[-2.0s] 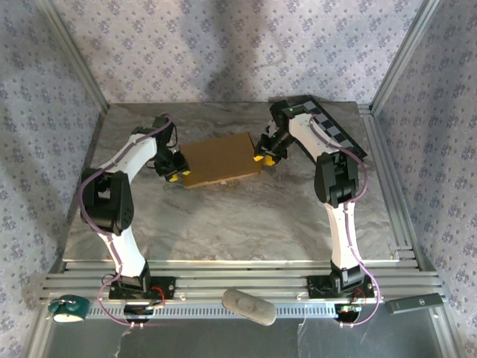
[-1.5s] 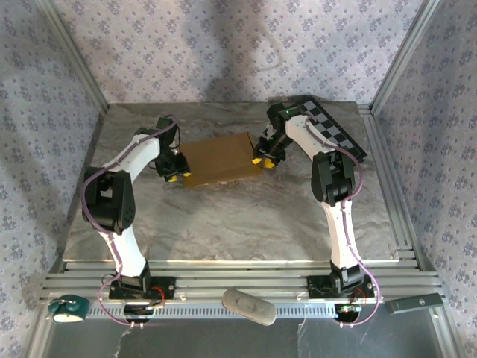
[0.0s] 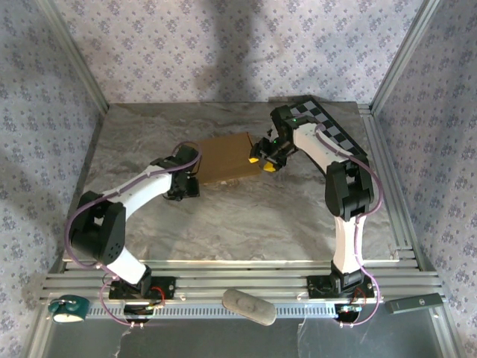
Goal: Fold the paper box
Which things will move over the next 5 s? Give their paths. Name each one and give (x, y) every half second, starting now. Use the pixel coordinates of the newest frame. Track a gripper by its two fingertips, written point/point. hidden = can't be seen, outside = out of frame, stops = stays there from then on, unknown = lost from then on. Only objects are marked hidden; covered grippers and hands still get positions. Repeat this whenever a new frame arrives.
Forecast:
brown cardboard box: (221, 160) (222, 156) (224, 153) (224, 153) (222, 151) stops
robot's left gripper: (180, 194)/(193, 192) (188, 183)/(188, 183) (176, 180)/(188, 176) (179, 170)/(189, 163) (181, 168)/(190, 162) (184, 165)/(190, 162) (189, 168)/(192, 166) (189, 168)/(194, 165) (181, 169)/(193, 167) (179, 178)/(193, 179) (192, 149)/(205, 149)
robot's right gripper: (252, 161)/(264, 168) (253, 159)/(264, 165) (254, 161)/(265, 170) (229, 165)/(236, 179) (232, 165)/(235, 172) (234, 153)/(234, 154) (238, 157)/(241, 162) (229, 164)/(238, 170) (266, 134)/(276, 137) (269, 156)/(279, 152) (269, 137)/(277, 137)

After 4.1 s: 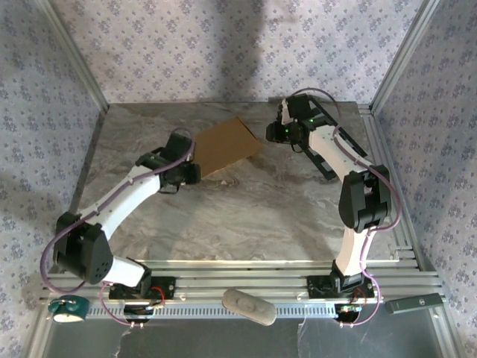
robot's left gripper: (183, 176)/(195, 175) (181, 162)/(196, 162) (202, 146)/(214, 147) (201, 164)/(212, 165) (189, 153)/(203, 154) (184, 181)/(199, 184) (182, 155)/(198, 156) (178, 159)/(192, 156) (182, 161)/(191, 157) (177, 160)/(185, 155) (179, 162)/(185, 158)
robot's right gripper: (269, 135)/(279, 137) (269, 151)/(279, 148) (266, 137)/(274, 137) (257, 144)/(262, 145) (259, 147)/(266, 146) (269, 151)/(278, 147) (263, 156)/(273, 156) (236, 161)/(243, 168) (238, 158)/(238, 159) stops

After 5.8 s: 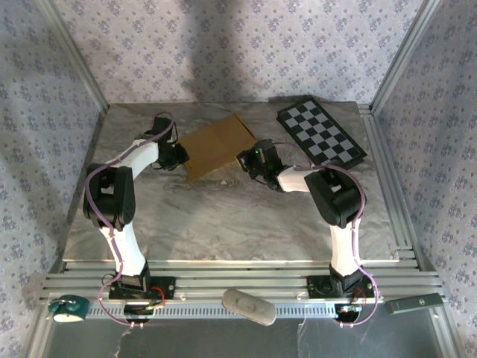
brown cardboard box: (220, 148) (220, 150) (225, 152) (234, 156) (239, 162) (239, 162) (239, 161) (240, 159) (247, 157) (251, 169) (251, 171)
robot's left gripper: (180, 164)/(185, 161) (185, 163)/(185, 163) (189, 162)/(189, 162) (200, 165)/(200, 165) (202, 172)/(202, 172) (202, 171)/(202, 171) (202, 171)/(202, 171) (201, 171)/(202, 169) (186, 128)/(195, 122) (233, 141)/(247, 153) (245, 155)/(254, 170)
robot's right gripper: (238, 157)/(238, 157) (238, 157)/(238, 157) (247, 141)/(256, 153) (304, 116)/(316, 128) (308, 136)/(318, 153) (283, 137)/(288, 160) (269, 146)/(273, 165) (270, 150)/(272, 161) (280, 140)/(283, 152) (287, 157)/(291, 169) (286, 157)/(290, 169)

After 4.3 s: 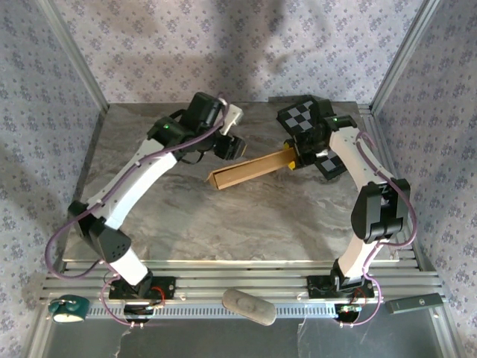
brown cardboard box: (251, 168) (251, 170) (251, 169) (250, 167) (248, 168) (246, 171) (244, 176) (242, 180) (240, 181) (236, 174) (234, 172)
robot's left gripper: (225, 138)/(240, 146) (246, 152)/(256, 167) (245, 159)/(253, 174) (248, 162)/(251, 167) (246, 165)/(247, 165) (243, 165)/(243, 166) (246, 179)/(246, 180) (246, 193)/(249, 198) (242, 194)/(246, 202) (239, 189)/(239, 190) (234, 188)/(234, 188)
robot's right gripper: (286, 153)/(289, 165) (286, 156)/(291, 168) (285, 156)/(289, 168) (284, 154)/(288, 167) (282, 149)/(287, 166) (283, 138)/(288, 159) (302, 142)/(306, 165) (306, 165)/(311, 184) (294, 169)/(301, 187) (293, 164)/(299, 182) (293, 163)/(299, 181)

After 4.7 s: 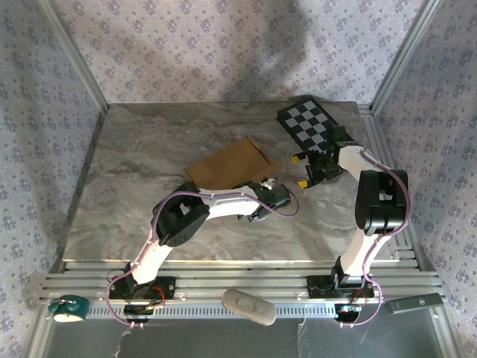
brown cardboard box: (235, 171) (233, 174) (231, 176) (230, 179) (229, 178) (228, 175) (227, 170) (228, 171) (234, 173) (242, 155) (243, 143)
robot's left gripper: (237, 188)/(237, 188) (232, 184)/(232, 185) (233, 190)/(233, 190) (233, 192)/(234, 195) (232, 191)/(233, 192) (232, 189)/(233, 191) (226, 177)/(238, 194) (222, 150)/(247, 166) (162, 179)/(185, 164) (183, 156)/(200, 136) (194, 122)/(207, 97)
robot's right gripper: (293, 164)/(299, 182) (292, 162)/(298, 180) (277, 166)/(283, 181) (263, 161)/(267, 172) (264, 164)/(266, 171) (267, 167)/(267, 167) (270, 165)/(270, 165) (270, 163)/(270, 164) (276, 154)/(276, 155) (282, 119)/(282, 119) (265, 103)/(265, 103)

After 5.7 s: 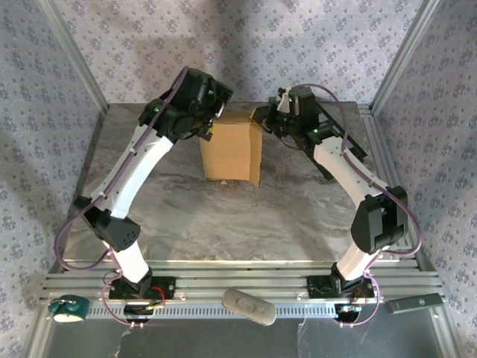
brown cardboard box: (232, 148) (229, 157) (229, 157) (227, 159) (225, 159) (223, 160) (225, 160) (230, 161) (236, 162) (225, 159) (203, 154)
robot's left gripper: (214, 126)/(227, 97) (221, 130)/(235, 102) (212, 160)/(219, 128) (219, 146)/(221, 114) (222, 159)/(227, 131) (217, 157)/(219, 140) (212, 144)/(214, 129) (196, 128)/(202, 113) (210, 155)/(216, 143) (205, 153)/(211, 142) (182, 139)/(193, 129)
robot's right gripper: (252, 116)/(252, 116) (249, 127)/(249, 127) (251, 128)/(251, 128) (248, 133)/(249, 133) (246, 134)/(247, 135) (243, 138)/(244, 138) (267, 112)/(277, 117) (273, 135)/(282, 144) (286, 154)/(295, 162) (288, 170)/(297, 176) (235, 139)/(252, 134)

